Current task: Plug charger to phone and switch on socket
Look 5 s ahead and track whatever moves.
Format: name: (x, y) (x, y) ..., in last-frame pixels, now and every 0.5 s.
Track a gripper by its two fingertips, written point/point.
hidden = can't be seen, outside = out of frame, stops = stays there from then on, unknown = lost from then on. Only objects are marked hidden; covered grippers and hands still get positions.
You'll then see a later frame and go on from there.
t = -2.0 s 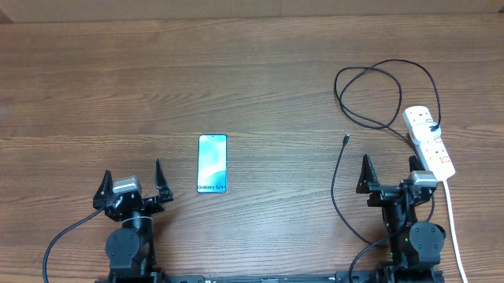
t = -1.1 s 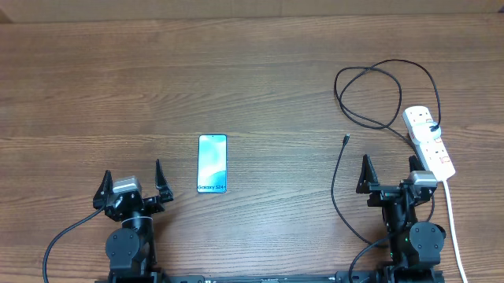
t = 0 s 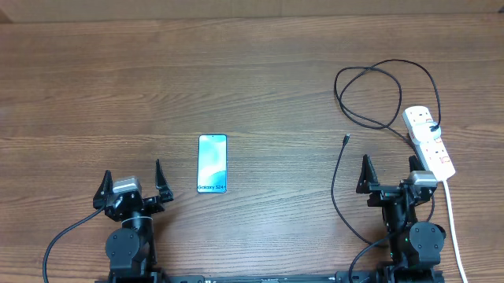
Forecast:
robot's left gripper: (110, 172)/(154, 163) (110, 172)/(154, 163) (120, 169)/(163, 164) (111, 162)/(158, 157) (132, 126)/(177, 125) (176, 126)/(218, 131) (195, 146)/(232, 147) (188, 156)/(224, 155) (195, 160)/(231, 160) (196, 165)/(231, 166) (196, 166)/(231, 165)

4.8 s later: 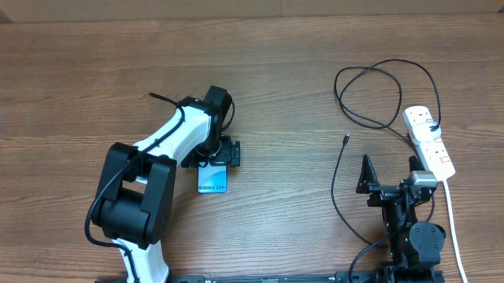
blue-screen smartphone: (212, 164) (214, 164) (216, 164) (218, 162) (220, 161) (227, 165) (233, 148) (240, 141) (246, 134) (251, 129) (251, 130)
robot's left gripper: (197, 166)/(232, 165) (198, 166)/(230, 165) (202, 165)/(225, 164) (203, 166)/(225, 165) (207, 164)/(229, 163) (216, 169)/(239, 166) (224, 154)/(244, 144) (240, 143)/(254, 127) (245, 137)/(257, 119) stops

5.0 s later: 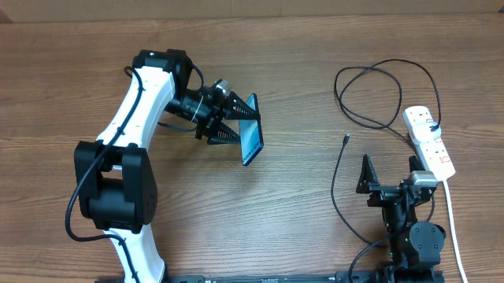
blue-screen smartphone: (251, 130) (235, 134) (217, 115) (223, 116) (219, 115) (219, 112) (229, 108) (240, 104) (249, 102) (256, 104) (263, 106)
robot's left gripper: (243, 138)/(256, 121) (224, 139)/(242, 127) (205, 120)/(227, 109) (210, 121)/(234, 112) (207, 120)/(231, 111) (208, 117)/(231, 106) (220, 113)/(242, 100) (229, 108)/(250, 93) (241, 107)/(262, 92) (251, 108)/(273, 94) (254, 110)/(276, 96)
robot's right gripper: (367, 157)/(410, 158) (367, 157)/(410, 158) (367, 157)/(410, 158) (364, 157)/(405, 157) (340, 170)/(351, 167) (325, 183)/(346, 176) (303, 167)/(323, 162) (270, 134)/(287, 133) (261, 116)/(275, 118) (259, 108)/(269, 110) (263, 109)/(267, 110)

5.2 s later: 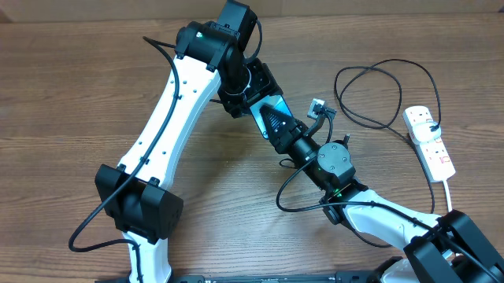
blue-screen smartphone: (265, 106) (264, 105) (265, 105) (259, 114) (250, 127) (246, 134) (249, 132) (247, 136) (248, 136) (246, 134) (241, 136)
robot's left gripper: (254, 110)/(276, 96) (253, 110)/(275, 95) (254, 109)/(276, 94) (253, 88)/(287, 63) (164, 87)/(208, 71) (168, 111)/(215, 95) (202, 149)/(231, 126) (235, 147)/(248, 124) (244, 137)/(249, 128) (245, 131)/(245, 131) (229, 120)/(229, 120)
robot's right gripper: (264, 109)/(267, 110) (265, 109)/(267, 110) (267, 109)/(267, 109) (273, 113)/(273, 113) (247, 146)/(247, 146) (258, 133)/(258, 133) (258, 133)/(258, 133) (250, 141)/(250, 141) (247, 142)/(247, 142) (248, 139)/(248, 139) (248, 135)/(250, 162)

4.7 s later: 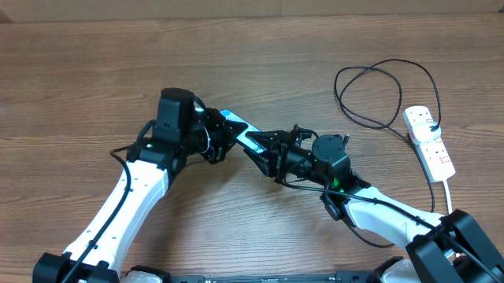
blue-screen smartphone: (244, 133) (239, 139) (234, 145) (231, 144) (231, 133) (229, 118) (226, 96) (235, 102) stops
black charger cable plug: (346, 139) hidden hidden hidden hidden (299, 156) (270, 162) (259, 153) (257, 151) stops
robot's left gripper: (244, 129)/(244, 129) (214, 120)/(214, 120) (225, 140)/(225, 140) (235, 145)/(235, 144) (235, 144)/(235, 144) (234, 107)/(234, 107) (235, 92)/(235, 92) (243, 98)/(243, 98) (245, 100)/(245, 100) stops
robot's right gripper: (247, 136)/(246, 147) (250, 140)/(266, 155) (317, 118)/(351, 130) (334, 138)/(358, 145) (343, 145)/(343, 145) (300, 156)/(300, 156) (267, 167)/(267, 167) (258, 160)/(258, 160) (256, 157)/(256, 157) stops

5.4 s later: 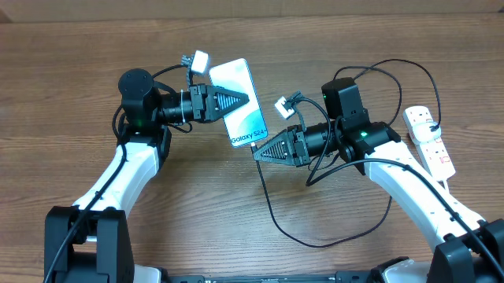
blue-screen smartphone: (238, 103) (239, 103) (243, 107) (246, 111) (232, 117) (224, 114) (224, 111) (228, 111) (232, 112) stops
black charger cable plug: (254, 149) (252, 149) (254, 153) (255, 157) (248, 156) (246, 149) (247, 145) (249, 148) (252, 150) stops
robot's left gripper: (247, 100)/(247, 100) (248, 100)/(248, 100) (249, 102)/(249, 102) (254, 108)/(254, 108) (238, 113)/(238, 113) (230, 110)/(230, 110) (230, 107)/(230, 107) (233, 109)/(233, 109) (240, 111)/(241, 111) (244, 111)/(244, 111) (245, 112)/(245, 112)
robot's right gripper: (256, 155)/(256, 155) (252, 156)/(252, 156) (255, 154)/(255, 154) (255, 156)/(257, 154) (267, 157)/(289, 151) (263, 135)/(289, 132) (243, 167)/(265, 155) (249, 163)/(255, 159) (250, 163)/(250, 163) stops

